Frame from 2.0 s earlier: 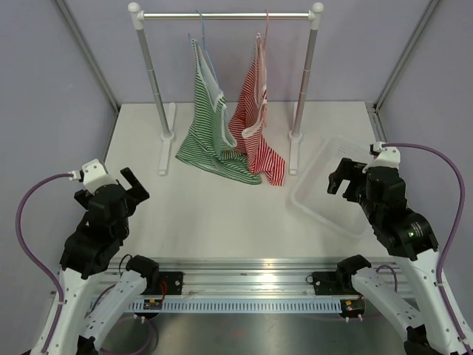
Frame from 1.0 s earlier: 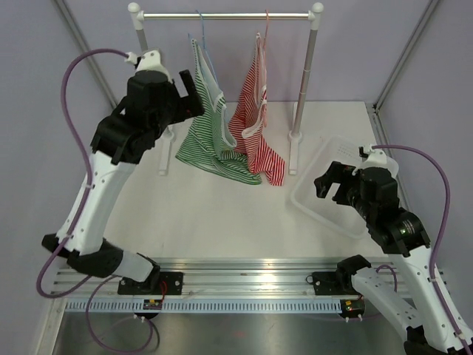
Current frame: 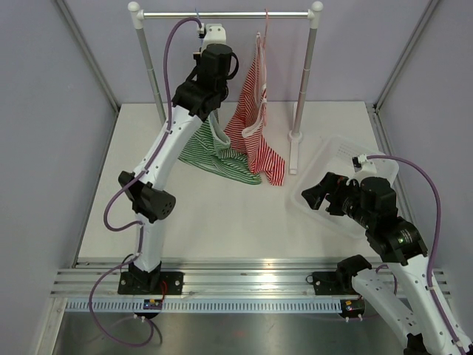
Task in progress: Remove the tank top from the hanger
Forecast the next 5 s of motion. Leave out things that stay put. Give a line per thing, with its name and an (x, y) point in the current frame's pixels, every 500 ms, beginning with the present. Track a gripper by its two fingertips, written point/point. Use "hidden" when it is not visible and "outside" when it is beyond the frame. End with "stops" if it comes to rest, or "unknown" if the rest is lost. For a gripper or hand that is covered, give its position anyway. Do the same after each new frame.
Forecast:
green striped tank top: (211, 135) (210, 135) (206, 132) (199, 136) (195, 172) (201, 202) (201, 205) (203, 203) (205, 197) (208, 198) (219, 204)
blue hanger: (206, 71) (197, 71) (186, 61) (175, 80) (168, 135) (190, 190) (192, 201) (192, 201) (192, 198) (198, 180) (198, 101)
robot's left gripper: (205, 70)/(206, 70) (196, 69)/(196, 69) (186, 62)/(186, 62) (177, 76)/(177, 76) (162, 140)/(163, 140) (184, 199)/(185, 199) (189, 205)/(189, 206) (186, 207)/(186, 207) (185, 207)/(185, 207) (186, 188)/(186, 188) (193, 125)/(193, 125)
robot's right gripper: (303, 192)/(326, 195) (303, 192)/(325, 196) (303, 192)/(325, 195) (302, 190)/(324, 192) (272, 179)/(283, 175) (222, 185)/(236, 183) (220, 181)/(226, 180) (235, 177)/(235, 177) (240, 166)/(240, 166) (239, 169)/(239, 169) (248, 167)/(248, 167)

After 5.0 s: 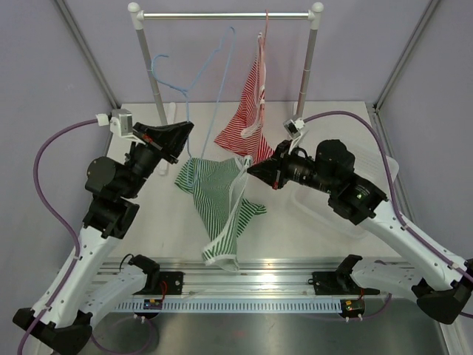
green striped tank top: (220, 204) (228, 217) (229, 217) (229, 217) (229, 217) (230, 218) (234, 214) (273, 182) (339, 170) (336, 183) (336, 188)
blue hanger: (198, 95) (185, 108) (190, 99) (187, 62) (194, 64) (198, 65) stops
robot's left gripper: (191, 122)/(191, 122) (182, 128)/(182, 128) (187, 99)/(187, 99) (191, 68)/(191, 68) (172, 83)/(199, 79) (135, 135)/(166, 128) (133, 177)/(163, 173) (133, 171)/(163, 167) (134, 168)/(164, 165) (144, 137)/(176, 136) (208, 102)/(242, 107)
robot's right gripper: (248, 169)/(248, 169) (230, 208)/(248, 198) (238, 199)/(259, 187) (240, 217)/(257, 203) (230, 226)/(249, 214) (221, 225)/(240, 211) (237, 214)/(237, 214) (284, 172)/(285, 172) (355, 154)/(355, 154) (333, 170)/(357, 176) (340, 147)/(367, 158)

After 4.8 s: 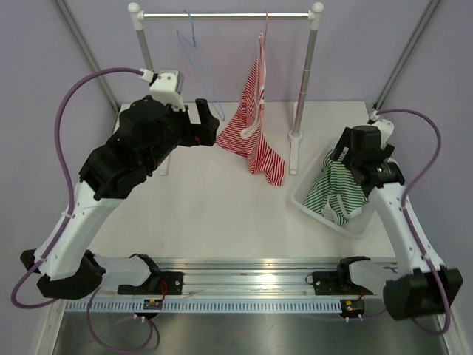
red striped tank top: (253, 127) (253, 127) (253, 127) (252, 127) (250, 119) (238, 137) (234, 189) (234, 201) stops
pink hanger: (262, 71) (262, 71) (262, 71) (258, 70) (247, 59) (225, 82) (214, 148) (212, 166) stops
robot's left gripper: (185, 118)/(218, 121) (242, 83)/(273, 90) (249, 70)/(265, 72) (256, 68)/(257, 68) (248, 55)/(249, 55) (225, 75)/(225, 75) (210, 153)/(211, 153) (214, 167)/(214, 167) (213, 166)/(213, 166) stops
robot's right gripper: (340, 153)/(367, 164) (311, 165)/(333, 169) (300, 178)/(317, 180) (298, 179)/(314, 179) (297, 178)/(313, 178) (295, 157)/(310, 159) (247, 142)/(261, 142) (241, 143)/(251, 143) (244, 144)/(260, 145) (239, 152)/(253, 152) (235, 148)/(249, 147)

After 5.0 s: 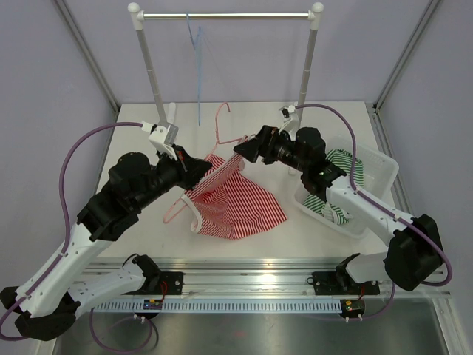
red striped tank top: (234, 199) (234, 199) (235, 191) (236, 197) (235, 208) (234, 219) (234, 220) (234, 220) (233, 220) (233, 220) (273, 176)
pink hanger: (211, 163) (211, 163) (211, 162) (226, 123) (231, 87) (222, 87) (217, 77) (214, 64) stops
robot's left gripper: (211, 163)/(211, 163) (211, 163)/(211, 163) (206, 167)/(207, 167) (215, 159)/(215, 159) (231, 102)/(232, 102) (224, 107)/(225, 107) (218, 71)/(218, 71) (215, 62)/(216, 62) (203, 69)/(224, 65) (155, 97)/(183, 93) (134, 161)/(164, 157)
robot's right gripper: (235, 148)/(249, 147) (243, 144)/(243, 144) (261, 133)/(261, 133) (256, 143)/(256, 143) (242, 178)/(242, 178) (235, 210)/(256, 200) (236, 203)/(258, 193) (233, 211)/(251, 199) (230, 217)/(250, 205) (234, 209)/(234, 209) (258, 168)/(258, 168)

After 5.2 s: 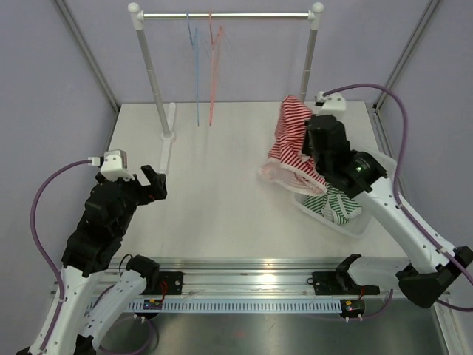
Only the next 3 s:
red striped tank top: (297, 149) (339, 176) (334, 192) (334, 190) (337, 186) stops
robot's left gripper: (135, 179)/(164, 174) (133, 178)/(163, 173) (135, 177)/(165, 174) (127, 179)/(157, 174) (120, 182)/(151, 175) (108, 183)/(141, 175) (110, 190)/(142, 185)
robot's right gripper: (309, 134)/(309, 134) (344, 165)/(344, 165) (338, 190)/(338, 190) (331, 179)/(346, 184) (333, 147)/(360, 155) (340, 168)/(370, 174) (347, 180)/(378, 186)

